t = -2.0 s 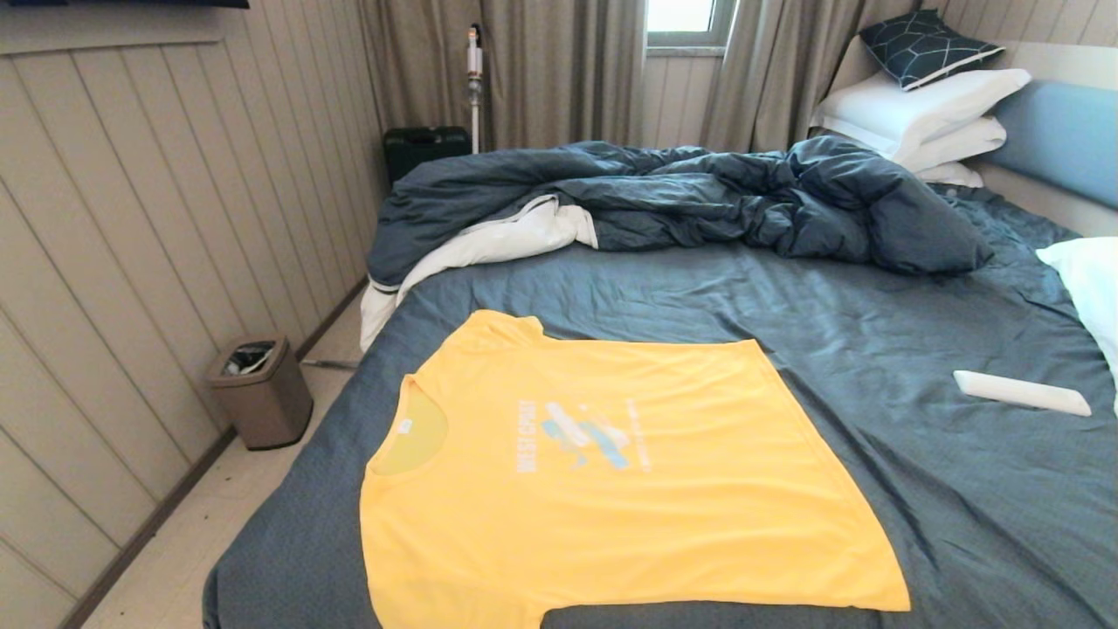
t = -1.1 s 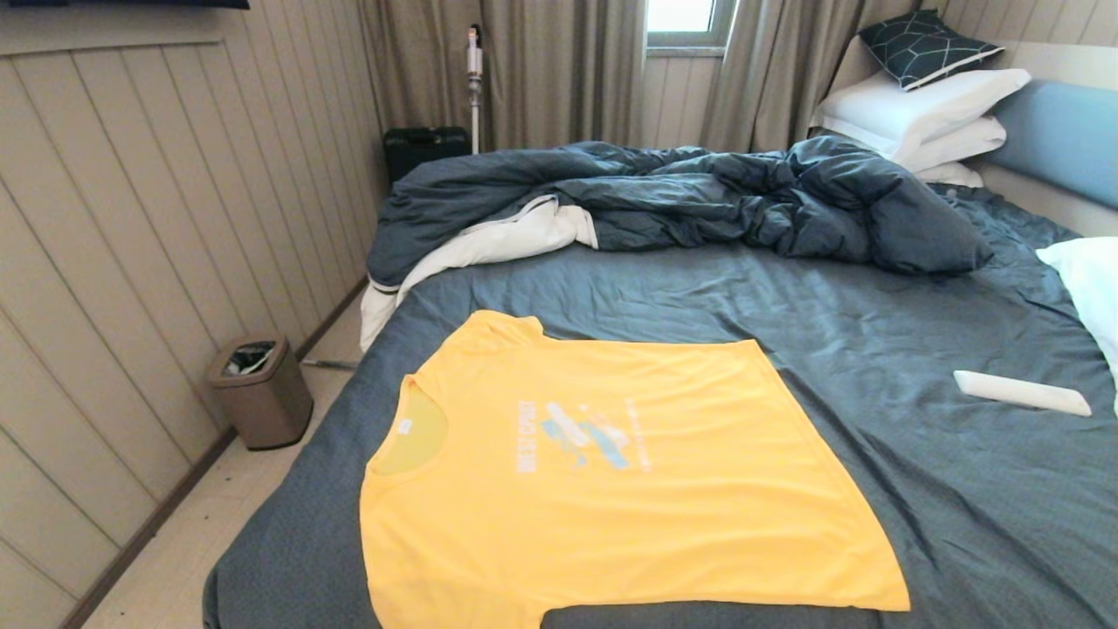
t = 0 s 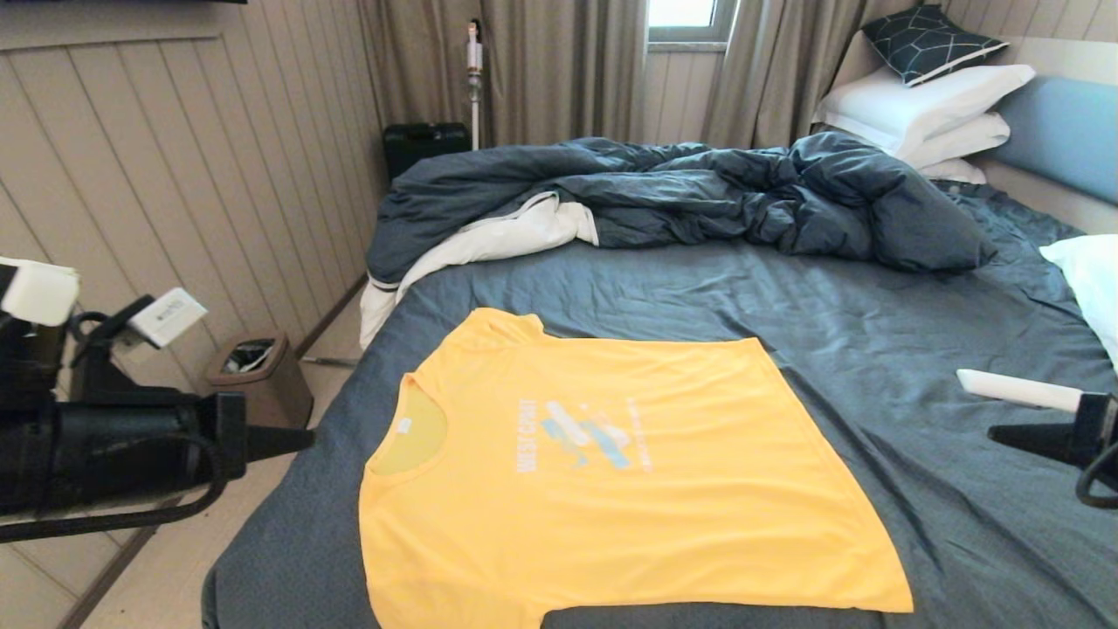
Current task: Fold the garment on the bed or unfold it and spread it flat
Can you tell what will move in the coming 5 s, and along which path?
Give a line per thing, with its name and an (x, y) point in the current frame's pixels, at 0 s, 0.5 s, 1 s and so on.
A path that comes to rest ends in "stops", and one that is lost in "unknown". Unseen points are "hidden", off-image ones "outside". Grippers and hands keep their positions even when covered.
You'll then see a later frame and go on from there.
robot's left gripper: (284, 443) (384, 492) (388, 486) (372, 500) (362, 496) (337, 510) (350, 543) (382, 545) (392, 540) (378, 552) (384, 544)
robot's right gripper: (1017, 435) (974, 447) (955, 432) (961, 436) (1001, 421) (1032, 436) (1033, 436) (1024, 435) (1020, 430) (1015, 431) (1011, 431)

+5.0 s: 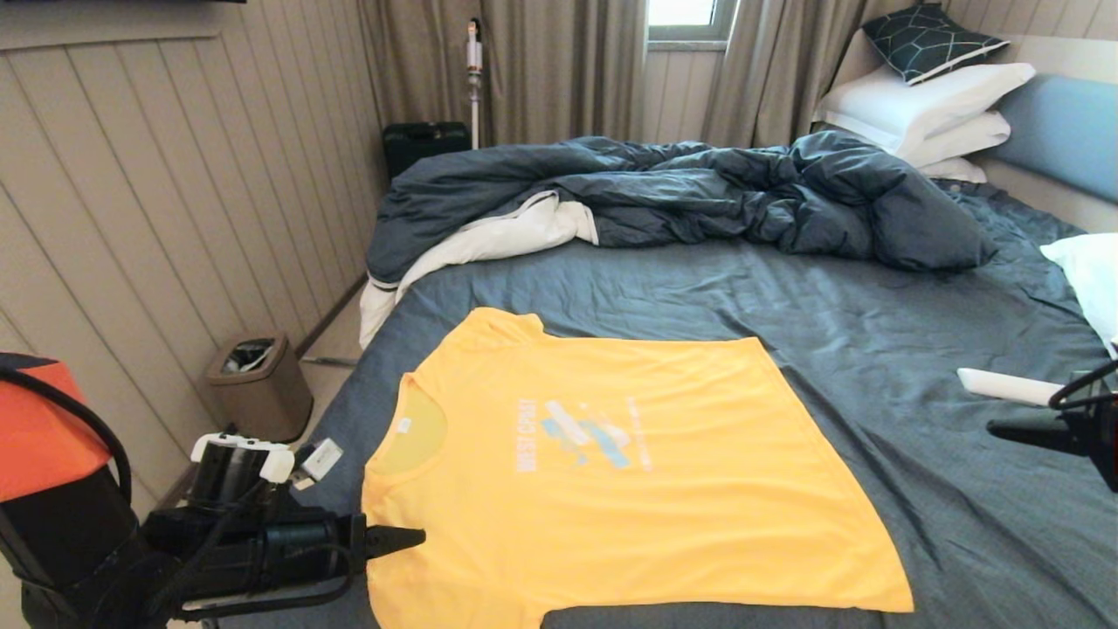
yellow T-shirt: (611, 479) (615, 479) (615, 479) (615, 479) (615, 479) (615, 479) (615, 479) (615, 479) (616, 480) (619, 487) (625, 502)
robot's left gripper: (384, 544) (379, 558) (378, 559) (380, 557) (379, 556) (382, 555) (382, 554) (383, 554) (387, 556) (383, 584) (368, 600)
robot's right gripper: (1011, 431) (1011, 437) (990, 485) (958, 565) (931, 592) (926, 598) (908, 595) (905, 598) (906, 602) (923, 627) outside

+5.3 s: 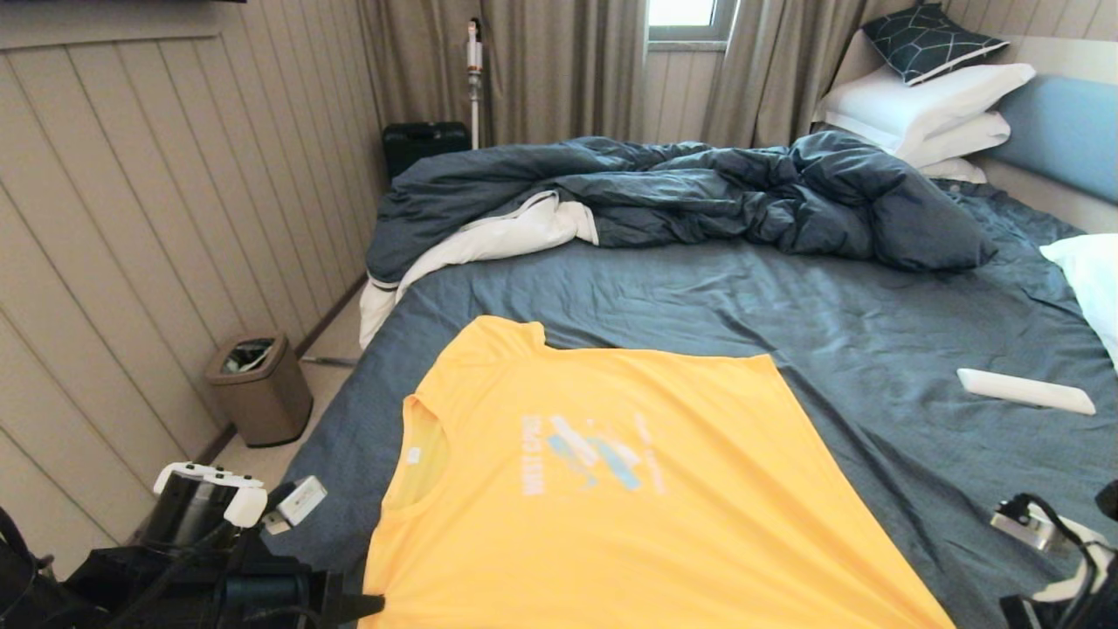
yellow T-shirt: (629, 510) (629, 527) (629, 520) (623, 501) (614, 481) (613, 478) (613, 476) stops
robot's left gripper: (362, 606) outside outside (356, 555) (367, 500) (384, 482) (392, 481) (390, 467) stops
robot's right gripper: outside outside outside (1009, 607) (946, 548) (923, 526) (912, 521) (885, 487) (861, 481) (853, 478) (871, 472)

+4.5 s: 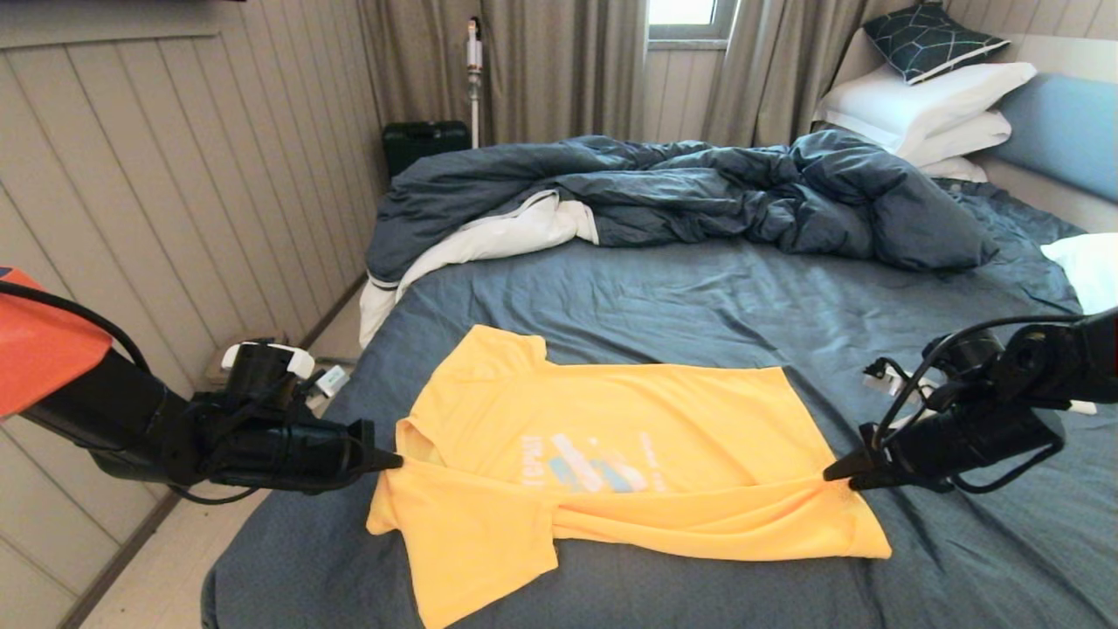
robot's left gripper: (384, 463) (383, 467) (386, 472) (400, 469) (393, 478) (377, 517) (365, 552) (390, 543) (411, 556) (417, 556) (430, 557)
robot's right gripper: (853, 478) (870, 472) (891, 456) (892, 454) (894, 451) (904, 450) (913, 455) (919, 462) (926, 463) stops

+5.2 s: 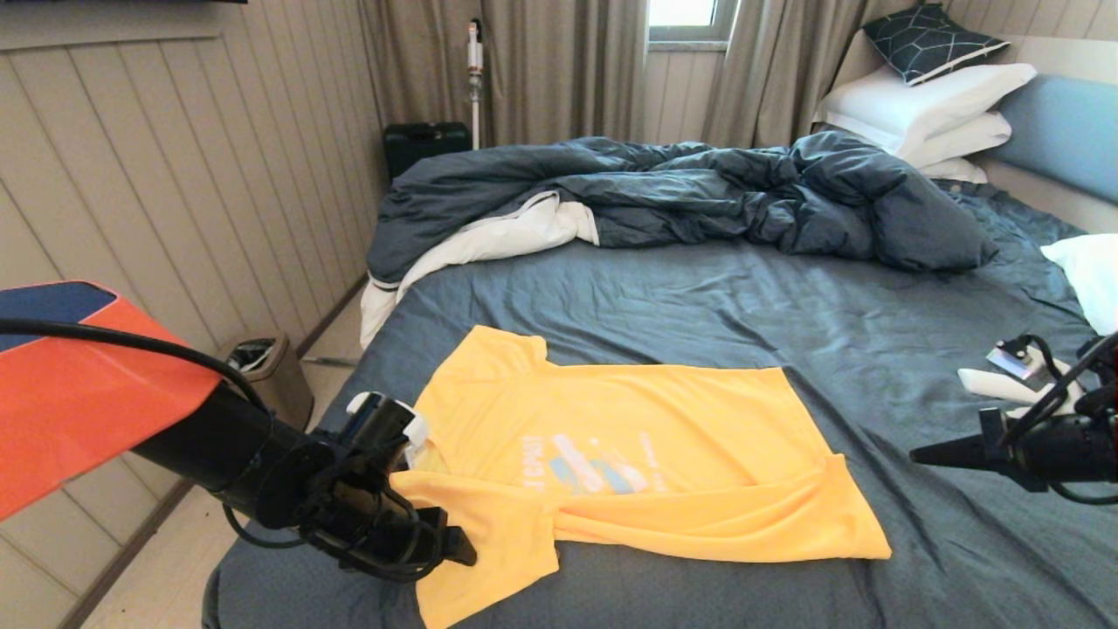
robot's left gripper: (430, 558) (435, 555) (434, 564) (441, 504) (437, 434) (448, 417) (440, 417) (443, 414) (446, 414) (436, 421) (436, 441)

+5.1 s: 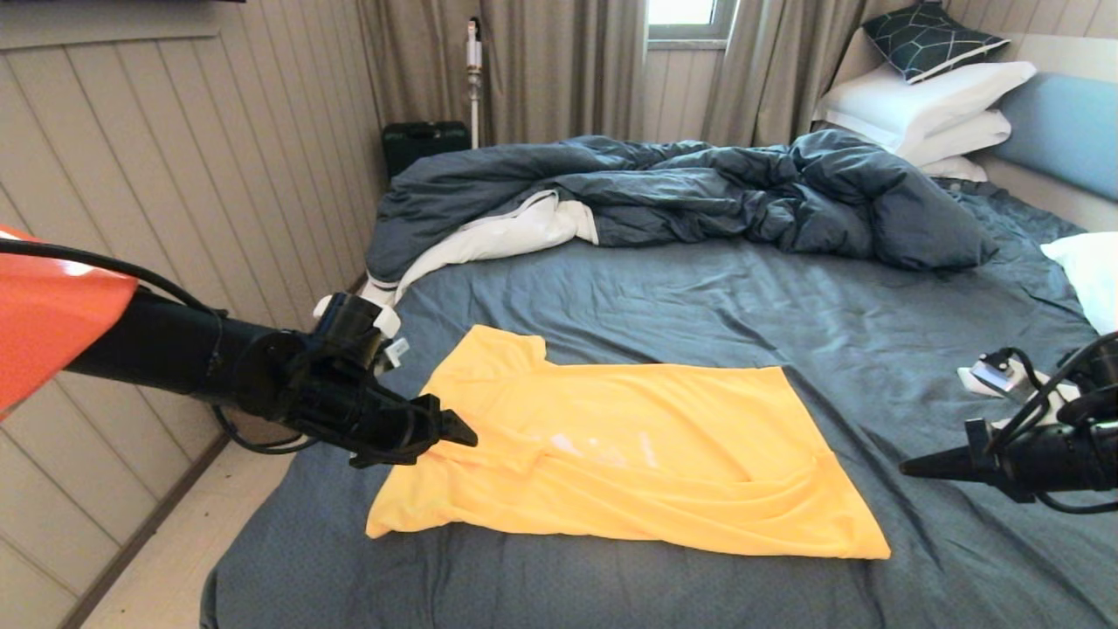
robot's left gripper: (429, 446) (386, 455) (312, 416) (322, 365) (343, 404) (342, 437) (347, 451) (363, 452) (376, 462) (385, 462) (398, 463)
robot's right gripper: (921, 470) (920, 462) (927, 422) (893, 396) (864, 439) (871, 474) (871, 498) (869, 517) stops

